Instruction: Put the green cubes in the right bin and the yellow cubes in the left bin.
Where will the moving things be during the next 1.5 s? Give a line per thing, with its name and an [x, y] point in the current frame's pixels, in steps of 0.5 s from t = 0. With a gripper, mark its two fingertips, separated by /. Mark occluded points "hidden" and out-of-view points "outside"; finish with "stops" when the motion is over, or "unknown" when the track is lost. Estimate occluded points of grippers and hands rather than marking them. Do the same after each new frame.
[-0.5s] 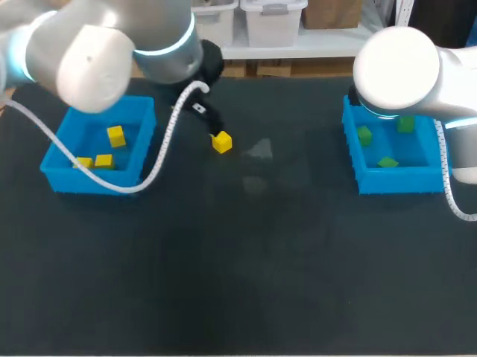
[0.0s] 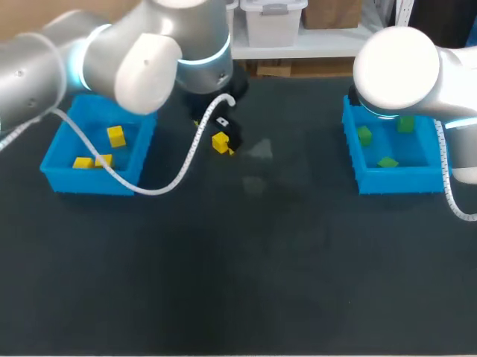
yellow cube: [221, 142] [221, 142] [222, 141] [179, 114]
left gripper: [197, 125]/[231, 154] [206, 132]/[238, 159] [213, 135]/[228, 147] [169, 109]/[185, 121]

